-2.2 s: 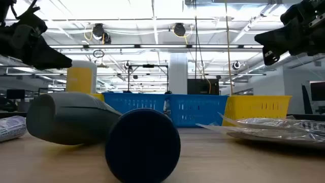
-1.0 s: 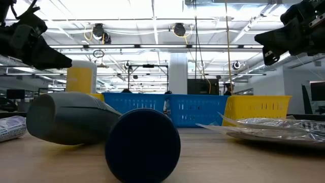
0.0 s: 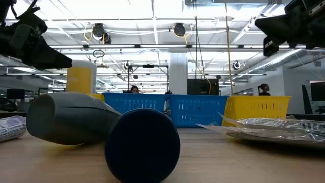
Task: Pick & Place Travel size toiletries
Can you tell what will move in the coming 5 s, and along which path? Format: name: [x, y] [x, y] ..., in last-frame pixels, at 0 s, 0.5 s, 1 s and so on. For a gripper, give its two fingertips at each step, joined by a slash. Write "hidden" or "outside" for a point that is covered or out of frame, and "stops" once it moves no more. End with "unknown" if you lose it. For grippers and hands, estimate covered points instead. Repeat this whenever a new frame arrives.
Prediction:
round brush in clear plastic bag: [283, 127] [283, 127] [283, 127] [283, 127] [283, 127] [283, 127] [283, 127] [283, 126] [281, 125] [276, 114] [264, 66]
robot's left gripper: [73, 65]/[71, 62] [74, 60]/[73, 57] [77, 48]/[76, 43] [77, 46]/[76, 38] [77, 46]/[76, 38] [77, 46]/[76, 38] [77, 46]/[76, 38] [77, 46]/[76, 38] [77, 46]/[76, 38] [77, 46]/[76, 38] [78, 38]/[77, 28]
robot's right gripper: [255, 37]/[255, 37] [256, 24]/[256, 24] [257, 14]/[257, 14] outside outside outside outside outside outside [315, 112]/[315, 112] [280, 45]/[280, 45]

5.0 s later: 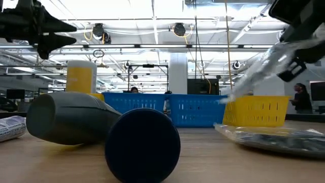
round brush in clear plastic bag: [264, 66] [230, 46] [210, 38] [191, 19] [177, 9] [179, 5] [182, 2] [183, 1] hidden hidden hidden
robot's left gripper: [78, 38]/[77, 28] [78, 35]/[76, 23] [82, 26]/[78, 12] [101, 18]/[97, 0] [146, 6]/outside [178, 12]/outside [181, 13]/outside [180, 11]/outside [179, 0]/outside [179, 3]/outside outside
robot's right gripper: [280, 45]/[280, 45] [243, 24]/[243, 24] [222, 22]/[222, 22] [203, 0]/[203, 0] outside outside outside outside outside outside outside

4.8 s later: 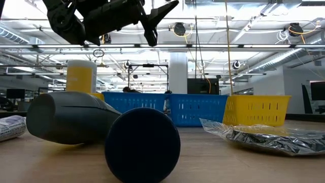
round brush in clear plastic bag: hidden hidden [172, 0] [162, 21] [120, 56] [100, 69] [89, 75] [87, 86] [88, 99] hidden hidden
robot's left gripper: outside outside outside [166, 13]/[166, 11] [123, 57]/[123, 56] [104, 70]/[104, 69] [97, 73]/[98, 72] [95, 76]/[100, 70] [95, 78]/[101, 73] [105, 74]/[110, 70] [129, 40]/[130, 32]
robot's right gripper: outside outside outside [201, 12]/[198, 14] [203, 17]/[201, 18] [207, 24]/[205, 26] [207, 24]/[205, 26] [208, 25]/[205, 26] [208, 24]/[205, 26] [248, 48]/[240, 51] [296, 81]/[282, 86]

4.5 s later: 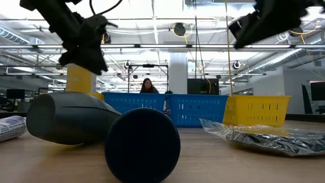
round brush in clear plastic bag: [278, 141] [279, 141] [279, 141] [279, 142] [280, 143] [284, 140] [261, 103] [232, 76] [226, 95] [217, 126] [215, 131]
robot's left gripper: [105, 74]/[110, 70] [129, 40]/[130, 32] [128, 36]/[129, 28] [128, 36]/[129, 28] [128, 37]/[129, 29] [128, 37]/[129, 29] [129, 36]/[130, 28] [137, 17]/[137, 7] [141, 1]/outside [141, 3]/outside [140, 3]/outside
robot's right gripper: [248, 48]/[240, 51] [296, 81]/[282, 86] [283, 130]/[275, 133] [272, 125]/[267, 130] [272, 128]/[268, 133] [270, 146]/[270, 146] [250, 70]/[250, 70] outside outside [232, 50]/[232, 50] [261, 95]/[245, 100]

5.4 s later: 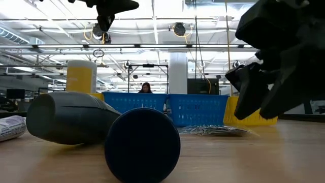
round brush in clear plastic bag: [215, 131] [214, 131] [208, 129] [210, 116] [218, 113] [219, 98] [229, 120] [238, 140] [237, 140] stops
robot's right gripper: [261, 118]/[238, 118] [250, 131]/[231, 125] [241, 147]/[226, 136] [248, 153]/[247, 153] [241, 113]/[241, 113] [219, 38]/[219, 38] [237, 32]/[236, 32] [278, 111]/[259, 113] [286, 141]/[257, 136] [272, 149]/[248, 143] [258, 146]/[251, 144]

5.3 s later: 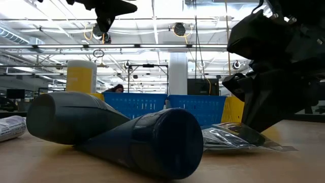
round brush in clear plastic bag: [233, 137] [226, 104] [205, 36] [181, 17] [175, 4] [172, 3] [170, 4] [168, 12] [136, 29] [107, 60] [92, 73]
robot's left gripper: [139, 8]/outside [139, 7]/outside outside outside outside outside outside [158, 6]/[158, 6] [130, 24]/[130, 23] [106, 52]/[106, 52] [92, 67]/[92, 67]
robot's right gripper: [253, 143]/[253, 143] [227, 71]/[227, 71] [211, 9]/[211, 9] outside outside outside outside outside [180, 1]/[180, 2] [188, 20]/[187, 22] [188, 22]/[187, 24]

